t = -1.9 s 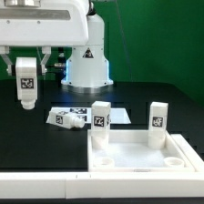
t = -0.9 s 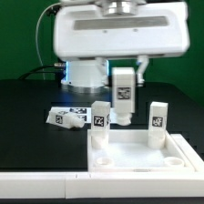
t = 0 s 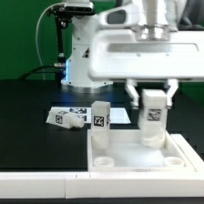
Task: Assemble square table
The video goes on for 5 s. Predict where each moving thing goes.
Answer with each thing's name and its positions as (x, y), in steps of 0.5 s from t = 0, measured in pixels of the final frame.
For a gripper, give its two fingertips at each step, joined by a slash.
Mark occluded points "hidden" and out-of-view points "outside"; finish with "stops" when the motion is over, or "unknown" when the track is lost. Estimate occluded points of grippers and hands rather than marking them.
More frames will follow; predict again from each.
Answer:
white table leg: (153, 116) (159, 119) (171, 129) (181, 138) (181, 140) (184, 141) (184, 141) (184, 141) (180, 141) (182, 142) (183, 142)
gripper: (141, 108)/(159, 108) (150, 112)/(168, 112) (165, 125)/(183, 125) (171, 131)/(188, 131) (171, 134)/(189, 134) (165, 128)/outside (167, 133)/outside (175, 134)/(195, 134) (174, 134)/(193, 137) (183, 134)/(194, 139) (173, 131)/outside

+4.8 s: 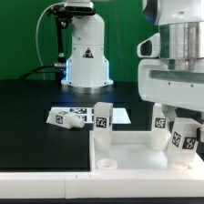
white table leg: (183, 142) (183, 142) (181, 142) (180, 142) (180, 143) (180, 144) stops
gripper: (180, 133)/(198, 138) (168, 132)/outside (159, 135)/(202, 135) (171, 135)/(190, 136) (171, 135)/(187, 138) (173, 135)/(182, 139) (166, 131)/outside (160, 132)/(202, 132) (171, 133)/(191, 133) (172, 131)/(186, 135) (177, 131)/(183, 137)

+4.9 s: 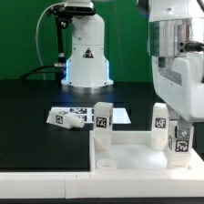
gripper: (177, 131)/(182, 137) (168, 131)/(202, 139) (161, 135)/outside (171, 137)/(192, 138) (171, 135)/(186, 139) (175, 135)/(179, 140) (166, 134)/(202, 141) (161, 137)/outside (170, 139)/(194, 139) (173, 136)/(187, 141) (173, 136)/(180, 141)

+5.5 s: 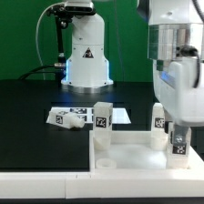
white table leg: (179, 147) (179, 147) (180, 147) (180, 147) (181, 147) (179, 147) (177, 147) (174, 146) stops
gripper: (171, 133)/(181, 143) (163, 132)/(197, 142) (170, 133)/outside (174, 135)/(193, 138) (174, 133)/(181, 139) (176, 133)/(176, 139) (176, 133)/(170, 139) (172, 113)/(166, 119) (169, 113)/(165, 118) (135, 91)/(141, 90) (111, 86)/(114, 83)

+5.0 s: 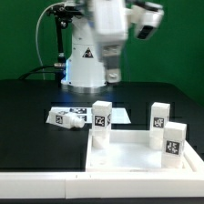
gripper: (111, 86)/(114, 83) (85, 86)/(81, 85) (64, 94)/(55, 94) (57, 101)/(47, 104) (54, 105)/(39, 108) (63, 108)/(48, 111) (62, 109)/(56, 117) (58, 108)/(52, 114) (61, 109)/(52, 115) (69, 110)/(60, 117) (75, 111)/(66, 118)

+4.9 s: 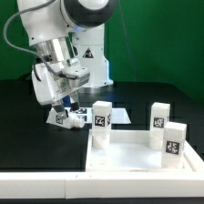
white table leg: (65, 119) (65, 119) (62, 120) (61, 119) (57, 119) (51, 120) (52, 120) (51, 122) (44, 123) (42, 123) (40, 124)
gripper: (75, 111)/(65, 118) (75, 112)/(66, 120) (73, 114)/(69, 118) (71, 114)/(69, 117) (64, 113)/(70, 115) (53, 113)/(61, 113) (50, 113)/(62, 111) (47, 116)/(59, 113) (37, 116)/(49, 114) (32, 115)/(57, 112) (30, 109)/(56, 107)

